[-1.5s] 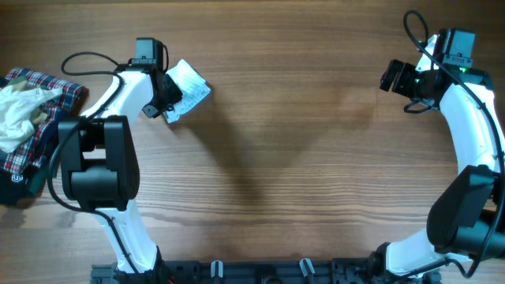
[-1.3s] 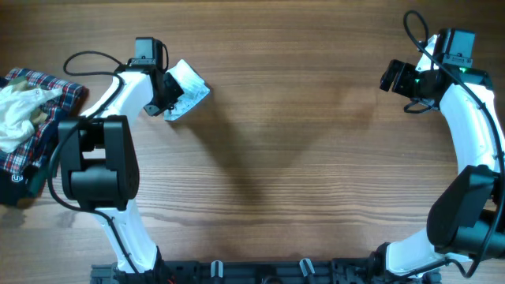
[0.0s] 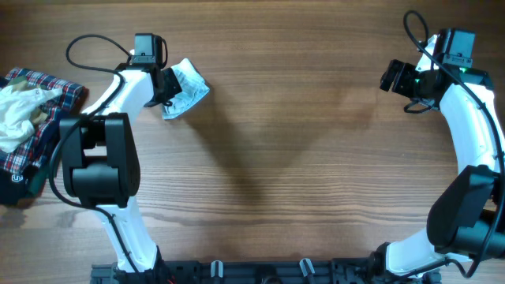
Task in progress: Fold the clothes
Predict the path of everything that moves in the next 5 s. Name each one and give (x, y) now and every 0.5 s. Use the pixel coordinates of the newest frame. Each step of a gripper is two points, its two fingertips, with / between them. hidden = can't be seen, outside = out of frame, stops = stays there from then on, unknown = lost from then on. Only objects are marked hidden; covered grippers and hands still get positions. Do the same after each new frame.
light blue folded cloth: (183, 89) (155, 77) (43, 84) (2, 113) (4, 116) (5, 119) stops
robot's left gripper: (166, 93)/(166, 93) (141, 75)/(142, 75) (30, 86)/(31, 85) outside outside outside outside (159, 27)/(185, 6) (172, 28)/(199, 8) stops
robot's right gripper: (383, 79)/(418, 92) (383, 79)/(418, 92) (383, 79)/(418, 92) (383, 79)/(418, 92) (383, 79)/(418, 91) (383, 79)/(418, 92) (383, 79)/(418, 92) (383, 79)/(418, 92) (383, 79)/(418, 92) (305, 77)/(345, 71) (404, 177)/(472, 153)

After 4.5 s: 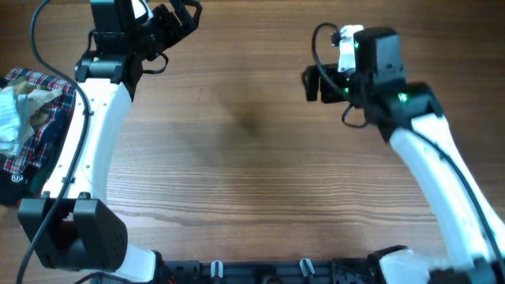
robot's left gripper: (172, 28)/(199, 8) (172, 28)/(199, 8) (172, 30)/(200, 10) (172, 30)/(200, 10) (172, 30)/(200, 10) (172, 30)/(200, 10) (165, 64)/(199, 51) (155, 140)/(188, 135) (144, 146)/(181, 144) (134, 151)/(175, 151) (131, 151)/(173, 151)
robot's right gripper: (305, 77)/(345, 71) (404, 177)/(472, 153) (366, 138)/(422, 127) (351, 144)/(399, 133) (348, 150)/(393, 139) stops

